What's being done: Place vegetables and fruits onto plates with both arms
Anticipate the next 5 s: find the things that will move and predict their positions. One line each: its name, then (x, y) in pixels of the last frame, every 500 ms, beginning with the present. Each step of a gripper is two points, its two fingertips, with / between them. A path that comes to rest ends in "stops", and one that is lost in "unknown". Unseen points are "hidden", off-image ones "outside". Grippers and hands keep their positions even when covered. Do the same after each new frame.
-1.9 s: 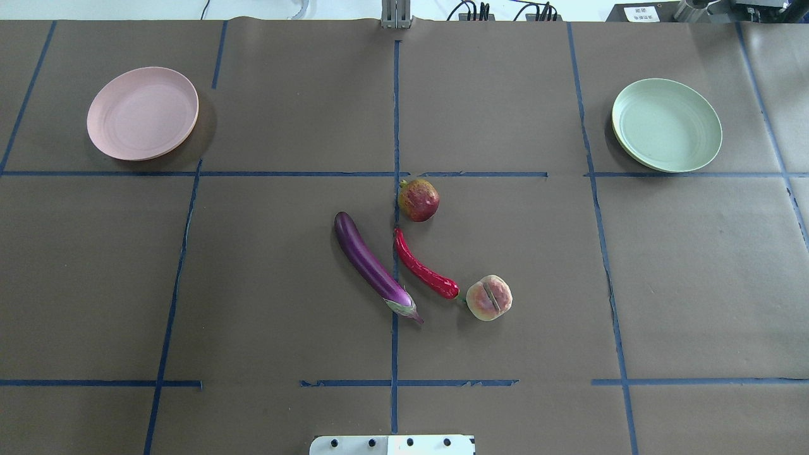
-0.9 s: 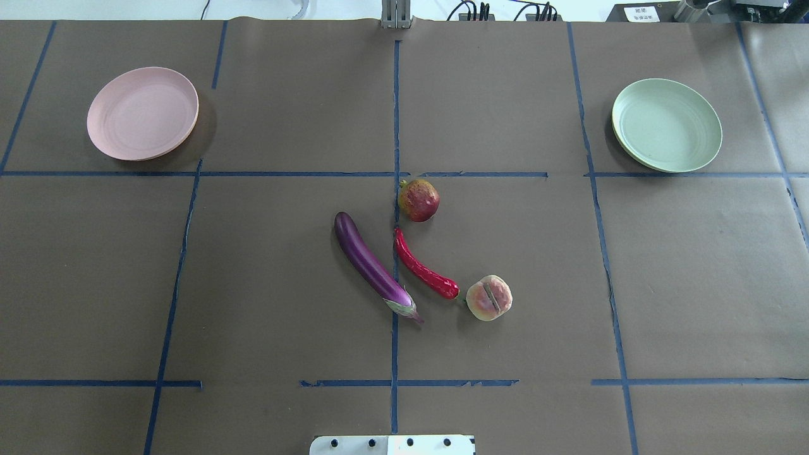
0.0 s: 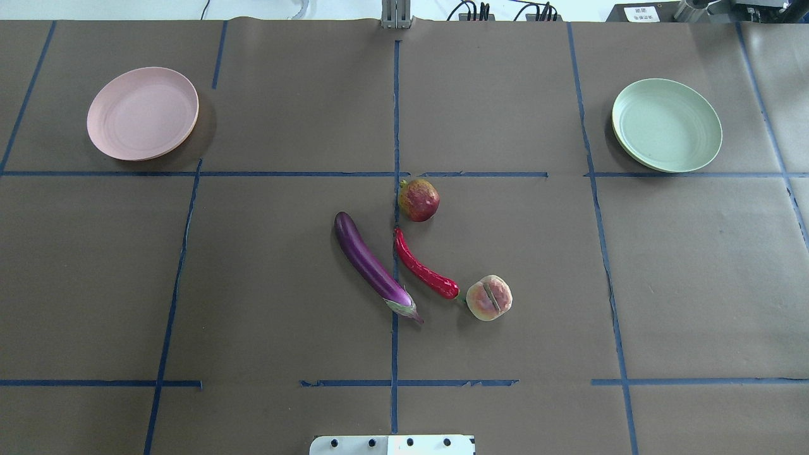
pale pink peach: (489, 298) (489, 298) (489, 298) (489, 298) (489, 298) hidden hidden (512, 268) (595, 177) (669, 120) (693, 112)
robot's left gripper: outside outside outside outside outside outside outside outside outside (79, 221)/(132, 213) (261, 266)/(311, 249)
robot's right gripper: outside (782, 205)/outside (646, 226)/(687, 232) (506, 277)/(552, 291) (445, 293)/(494, 304) (462, 292)/(512, 299) (466, 296)/(514, 301) (484, 277)/(526, 281) (569, 181)/(614, 174) (653, 115)/(695, 104) (673, 118)/(713, 108)

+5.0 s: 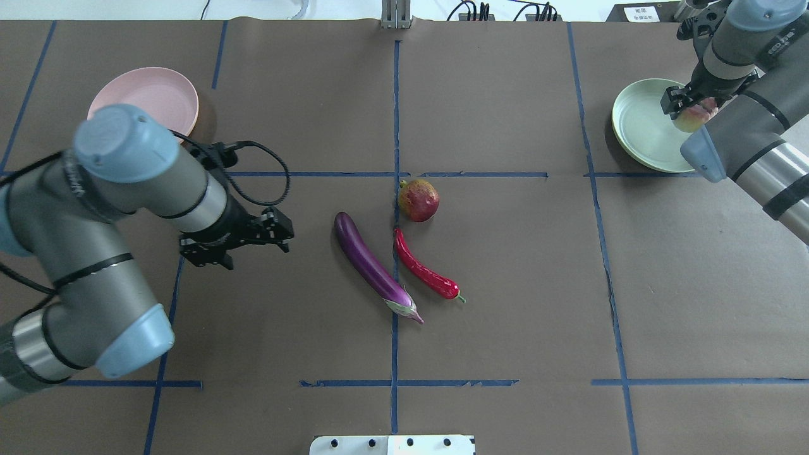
purple eggplant: (373, 265) (373, 265) (373, 265) (316, 222) (259, 178) (170, 129) (129, 116) stops
red-green pomegranate: (418, 200) (418, 200) (418, 200) (418, 200) (418, 200) (418, 200) (418, 200) (418, 200) (426, 193) (477, 158) (563, 118)
pale pink peach: (694, 112) (681, 134) (666, 130) hidden hidden (644, 121) (643, 121) (643, 121) (643, 121) (643, 121) hidden
robot's left gripper: (269, 265)/(318, 248) (318, 258)/(361, 237) (333, 259)/(372, 238) (341, 233)/(360, 222) (237, 148)/(255, 139) (121, 88)/(138, 82) (87, 78)/(115, 71) (74, 75)/(121, 62) (125, 86)/(169, 67) (255, 166)/(291, 137) (354, 241)/(388, 208)
robot's right gripper: (672, 118)/(714, 107) (653, 112)/(696, 103) (636, 110)/(679, 104) (558, 142)/(603, 146) (476, 175)/(522, 186) (417, 196)/(463, 210) (405, 201)/(450, 214) (400, 196)/(443, 208) (401, 196)/(442, 207) (453, 153)/(491, 164) (577, 94)/(618, 95)

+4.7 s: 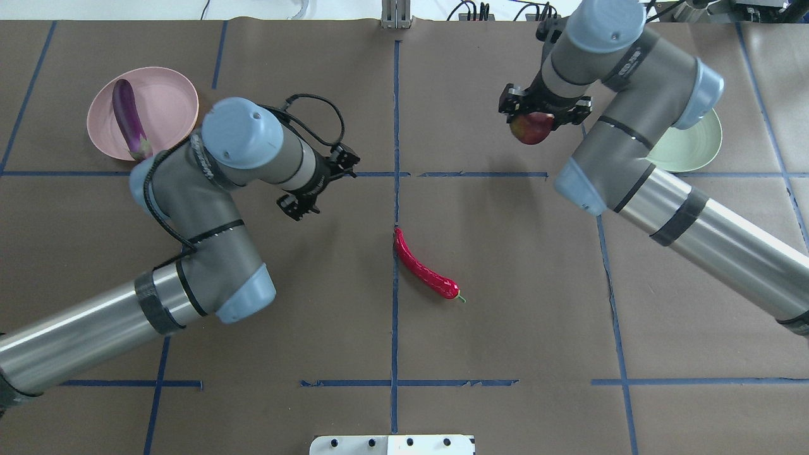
red chili pepper: (425, 269) (425, 269) (425, 269) (422, 262) (400, 203) (285, 123) (198, 84) (173, 90) (149, 96) (140, 99) (140, 99)
red-green pomegranate: (532, 123) (595, 113) (657, 104) (711, 99) (703, 127) (703, 128) (705, 122) stops
robot's left gripper: (315, 208)/(349, 176) (374, 260)/(408, 227) (399, 268)/(430, 235) (405, 275)/(432, 245) (398, 214)/(404, 206) (268, 111)/(276, 105) (160, 66)/(170, 63) (125, 69)/(135, 66) (110, 80)/(151, 64) (20, 173)/(73, 160) outside
robot's right gripper: (513, 120)/(552, 126) (633, 85)/(674, 82) (683, 90)/(725, 84) (687, 103)/(730, 98) (680, 102)/(726, 96) (685, 97)/(728, 96) (698, 121)/(740, 121) (747, 178)/(792, 178) (768, 198)/outside outside outside

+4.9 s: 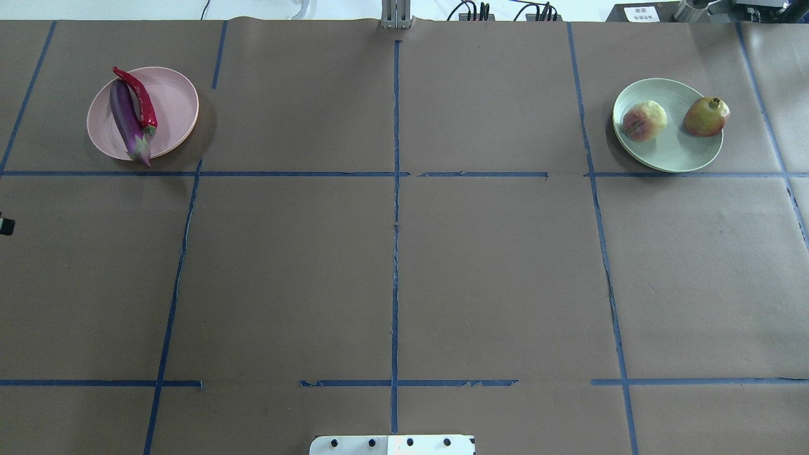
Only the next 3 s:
robot's left gripper: outside/(5, 226) outside outside outside outside stops

